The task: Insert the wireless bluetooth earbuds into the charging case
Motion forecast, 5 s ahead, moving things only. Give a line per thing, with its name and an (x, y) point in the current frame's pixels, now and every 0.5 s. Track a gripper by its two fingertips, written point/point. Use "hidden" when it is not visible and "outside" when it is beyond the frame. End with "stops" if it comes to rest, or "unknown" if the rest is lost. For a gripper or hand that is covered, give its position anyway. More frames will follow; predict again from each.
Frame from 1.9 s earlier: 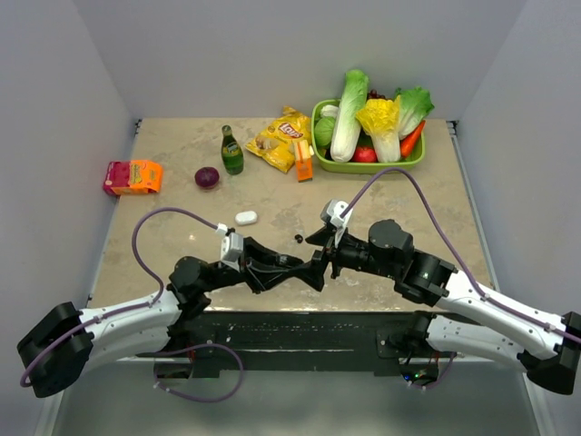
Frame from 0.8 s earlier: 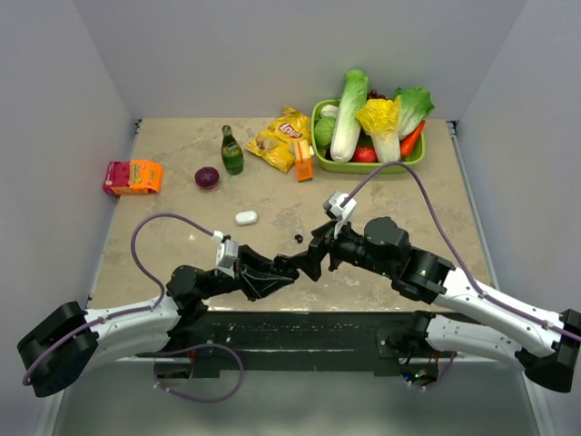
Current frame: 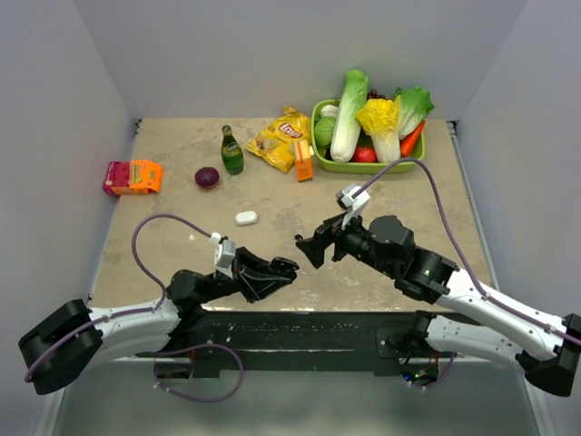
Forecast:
black earbud: (299, 239) (299, 239) (299, 239) (297, 235) (299, 231) hidden hidden hidden hidden (314, 247) (314, 247)
black charging case: (284, 266) (278, 263) (271, 260) stops
robot's left gripper: (290, 270)/(291, 279) (276, 262)/(278, 271) stops
robot's right gripper: (298, 241)/(323, 222) (315, 234)/(329, 232) (304, 244)/(305, 243) (299, 239)/(299, 239) (306, 227)/(312, 227) (285, 221)/(301, 218) (296, 225)/(314, 222) (304, 230)/(322, 227) (308, 230)/(324, 227) (320, 244)/(326, 243) (322, 249)/(323, 249)

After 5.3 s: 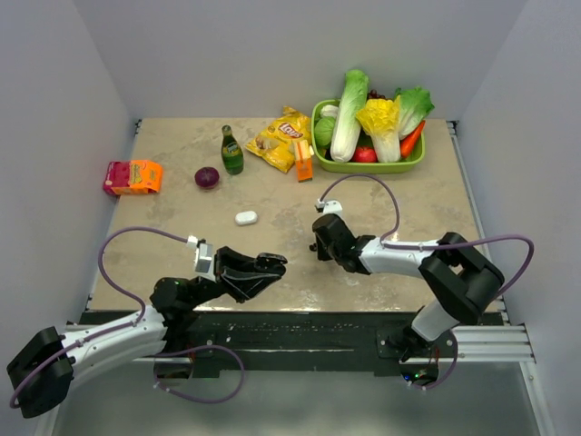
black earbud: (313, 247) (309, 245) (306, 246) (302, 246) (301, 246) (301, 246) (301, 246) (301, 246) (301, 246) (301, 246) hidden
robot's right gripper: (319, 247)/(321, 247) (314, 244)/(318, 243) (310, 242)/(316, 241) (306, 238)/(317, 235) (301, 241)/(312, 237) (301, 246)/(312, 242) (301, 246)/(313, 242) (303, 243)/(315, 239) (301, 243)/(314, 239) (299, 244)/(310, 240) (295, 246)/(303, 243)

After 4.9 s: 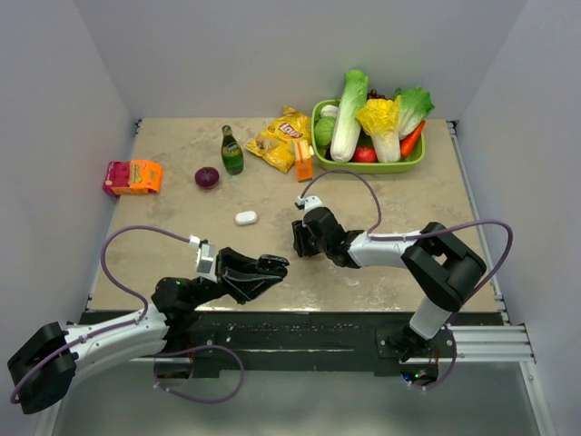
black charging case: (273, 263) (273, 263) (280, 265) (286, 276) (287, 279) (286, 280) (286, 280) (286, 280) (285, 280) (286, 283) (283, 259)
robot's left gripper: (281, 267)/(281, 276) (281, 267)/(281, 276) (286, 269)/(287, 277) (292, 281)/(292, 290) (297, 286)/(297, 294) (297, 286)/(296, 295) (297, 286)/(296, 295) (297, 286)/(296, 295) (297, 284)/(296, 293) (295, 286)/(295, 294) (290, 266)/(292, 274)
robot's right gripper: (295, 246)/(304, 242) (299, 244)/(299, 244) (320, 207)/(321, 207) (295, 268)/(295, 268) (291, 280)/(291, 280) (286, 281)/(286, 281) (282, 280)/(282, 279) (281, 280)/(282, 277) (280, 283)/(283, 272) (298, 249)/(307, 234) (297, 252)/(311, 242)

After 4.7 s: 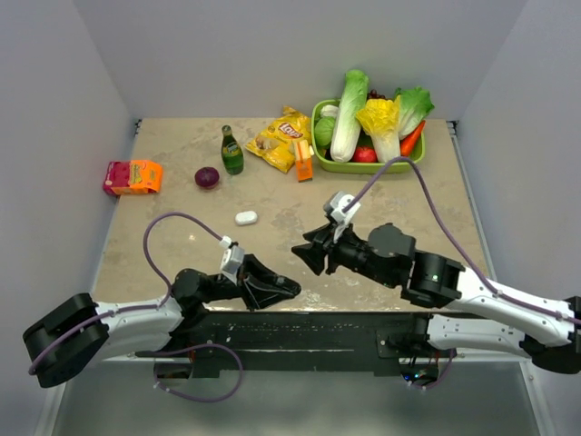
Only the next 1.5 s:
black charging case: (287, 284) (281, 246) (289, 234) (289, 234)
robot's left gripper: (295, 285)/(294, 293) (285, 246)/(290, 249) (290, 233)/(296, 233) (273, 231)/(298, 231)
robot's right gripper: (292, 248)/(302, 236) (303, 253)/(319, 245) (301, 256)/(318, 248) (306, 255)/(323, 247)

